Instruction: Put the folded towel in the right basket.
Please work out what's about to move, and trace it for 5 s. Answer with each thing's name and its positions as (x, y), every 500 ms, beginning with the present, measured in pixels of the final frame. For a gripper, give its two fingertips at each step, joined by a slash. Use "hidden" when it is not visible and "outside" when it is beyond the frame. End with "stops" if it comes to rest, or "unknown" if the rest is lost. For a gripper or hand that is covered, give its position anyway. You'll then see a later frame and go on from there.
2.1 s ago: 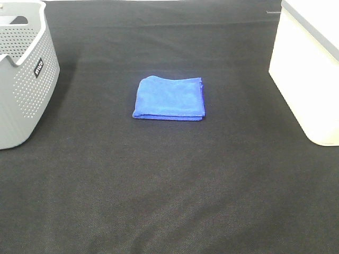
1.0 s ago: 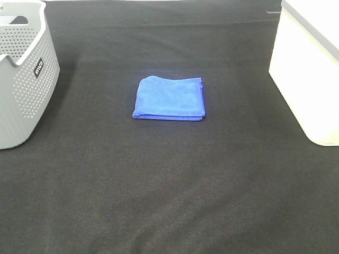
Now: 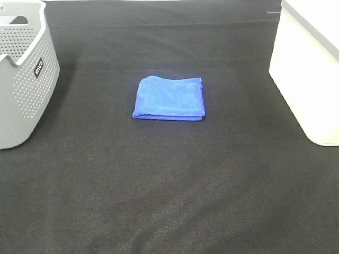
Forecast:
folded blue towel: (169, 98) (169, 98) (169, 98) (169, 98) (169, 98) (169, 98) (169, 98) (169, 98) (169, 98) (167, 99) (162, 100)
black robot gripper: outside outside outside outside outside (222, 15)/(269, 30) (200, 51)/(240, 64) (184, 80)/(219, 92) (180, 93)/(211, 103) (158, 90)/(191, 101) (163, 101)/(169, 102)

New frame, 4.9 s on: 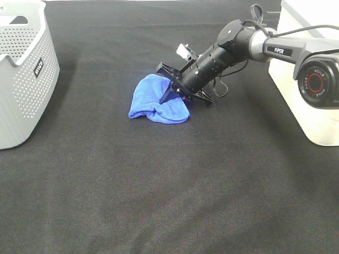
folded blue towel: (159, 100) (170, 93) (198, 5) hidden (337, 23) hidden hidden hidden hidden hidden hidden
black robot gripper: (160, 103)/(167, 104) (169, 96)/(174, 97) outside outside outside outside outside outside outside outside outside

